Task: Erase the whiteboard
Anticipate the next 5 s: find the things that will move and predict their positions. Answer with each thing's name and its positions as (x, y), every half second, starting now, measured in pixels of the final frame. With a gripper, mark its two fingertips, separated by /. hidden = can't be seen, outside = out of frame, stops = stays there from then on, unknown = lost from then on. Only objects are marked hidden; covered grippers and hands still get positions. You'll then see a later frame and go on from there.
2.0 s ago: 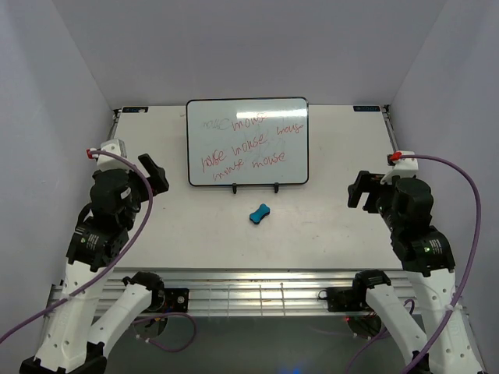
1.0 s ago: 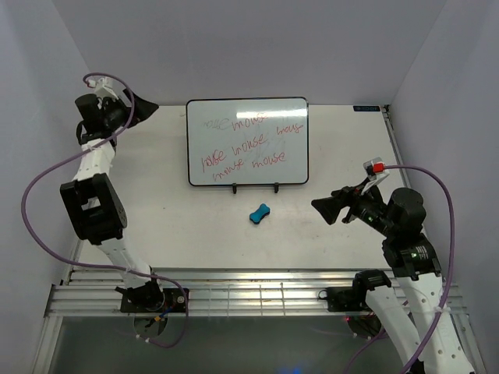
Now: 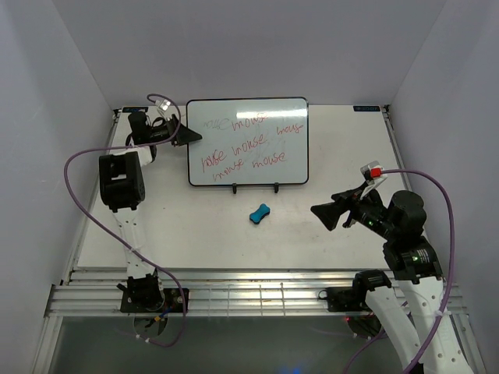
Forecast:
black-framed whiteboard: (248, 142) (248, 142) (248, 142) (248, 140) (250, 132) (257, 119) (249, 113) (198, 136) (158, 158) (150, 173) (158, 185)
robot's left gripper: (198, 138)/(201, 136) (201, 139)/(202, 139) (208, 136)/(208, 136) (208, 133)/(208, 133) (209, 118)/(209, 118) (215, 104)/(215, 104) (209, 95)/(210, 96) (153, 111)/(154, 111) (122, 136)/(123, 136) (120, 161)/(122, 160) (130, 171)/(132, 171)
robot's right gripper: (312, 206)/(331, 195) (310, 207)/(329, 196) (310, 207)/(329, 196) (310, 207)/(329, 197) (311, 206)/(331, 196) (312, 205)/(333, 195) (313, 200)/(332, 196) (289, 206)/(309, 203) (268, 207)/(290, 204) (256, 195)/(281, 200) (253, 206)/(273, 213)

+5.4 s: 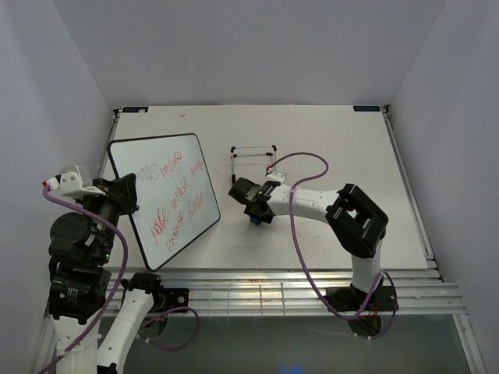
black-framed whiteboard: (165, 196) (163, 203) (198, 228) (227, 230) (248, 235) (250, 233) (252, 234) stops
blue bone-shaped eraser: (259, 214) (265, 214) (282, 214) (293, 202) (270, 212) (248, 212) (209, 199) (219, 199) (251, 199) (209, 202) (218, 190)
robot's left gripper: (130, 172)/(131, 172) (127, 175)/(129, 175) (161, 197)/(162, 197) (188, 187)/(189, 187) (202, 190)/(203, 189) (203, 193)/(204, 193) (203, 196)/(203, 196) (202, 200)/(203, 199) stops
robot's right gripper: (255, 211)/(265, 215) (260, 212)/(267, 215) (275, 209)/(282, 210) (293, 198)/(301, 198) (271, 211)/(278, 208) (248, 217)/(253, 214) (206, 198)/(212, 196) (217, 198)/(222, 197) (251, 199)/(256, 198) (202, 202)/(208, 200) (214, 192)/(220, 190)

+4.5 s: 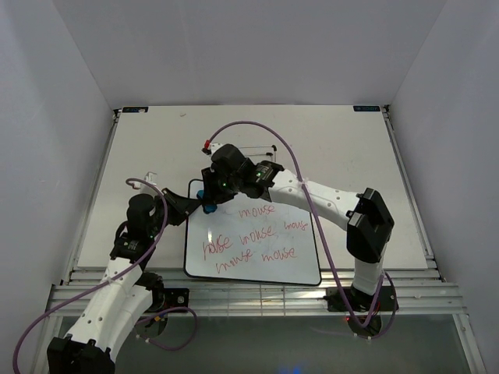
black-framed whiteboard: (251, 235) (254, 235) (255, 247) (256, 249) (253, 246) (252, 234) (253, 232) (253, 232) (254, 235) stops
blue bone-shaped eraser: (207, 202) (218, 189) (226, 208) (264, 212) (276, 217) (229, 227) (279, 215) (265, 224) (252, 231) (288, 238) (220, 255)
robot's left gripper: (200, 202)/(200, 202) (201, 203)/(202, 203) (205, 208)/(205, 207) (205, 211)/(206, 211) (204, 206)/(205, 205) (200, 199)/(201, 198) (201, 200)/(202, 199) stops
robot's right gripper: (202, 202)/(208, 200) (215, 190)/(221, 189) (221, 205)/(227, 203) (255, 216)/(260, 215) (280, 214)/(286, 213) (217, 229)/(222, 226) (272, 214)/(277, 214) (255, 225)/(260, 223) (207, 242)/(211, 239) (294, 236)/(300, 235) (228, 252)/(232, 249)

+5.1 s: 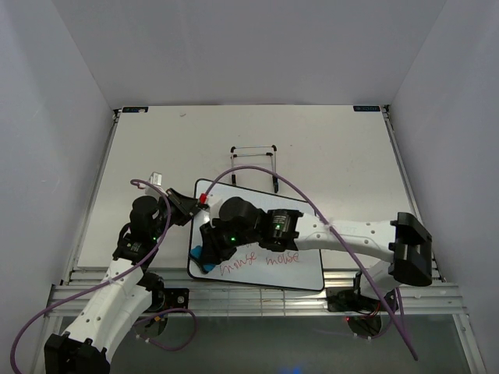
blue bone-shaped eraser: (202, 259) (224, 247) (266, 240) (258, 231) (225, 212) (279, 213) (293, 213) (257, 207) (206, 192) (229, 192) (255, 199)
robot's right gripper: (200, 258)/(204, 254) (220, 248)/(225, 244) (275, 239)/(281, 238) (242, 230)/(247, 228) (222, 211)/(227, 208) (279, 213)/(284, 213) (293, 210)/(298, 211) (246, 214)/(251, 212) (201, 191)/(206, 188) (228, 191)/(233, 189) (261, 206)/(267, 204)

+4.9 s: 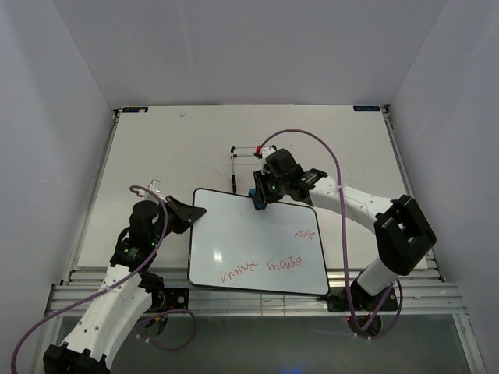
blue bone-shaped eraser: (257, 199) (250, 201) (220, 196) (227, 196) (287, 224) (305, 238) (315, 232) (296, 223) (303, 215) (315, 217) (284, 237)
robot's right gripper: (255, 200)/(260, 198) (247, 201)/(252, 198) (217, 195)/(222, 192) (225, 195)/(231, 192) (285, 224)/(291, 222) (303, 237)/(309, 237) (313, 230)/(319, 231) (291, 228)/(296, 228) (295, 211)/(300, 211) (315, 215)/(321, 215) (276, 232)/(281, 230)

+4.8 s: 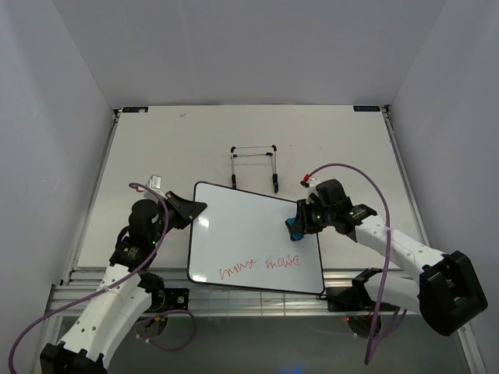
blue bone-shaped eraser: (294, 229) (263, 254) (227, 266) (216, 268) (226, 270) (219, 273) (238, 267) (274, 260) (261, 253) (259, 249) (272, 247)
robot's left gripper: (204, 205)/(204, 204) (204, 204)/(205, 204) (204, 205)/(204, 204) (203, 206)/(204, 205) (203, 206)/(204, 205) (203, 207)/(204, 206) (203, 207)/(204, 206) (203, 207)/(204, 206) (202, 206)/(202, 206) (193, 206)/(194, 206) (192, 207)/(193, 207)
robot's right gripper: (291, 228)/(296, 227) (256, 257)/(260, 254) (216, 266)/(221, 262) (209, 267)/(215, 262) (232, 269)/(238, 265) (204, 281)/(209, 275) (232, 265)/(237, 261) (276, 260)/(281, 259) (265, 256)/(270, 254) (251, 249)/(255, 247) (271, 247)/(276, 248)

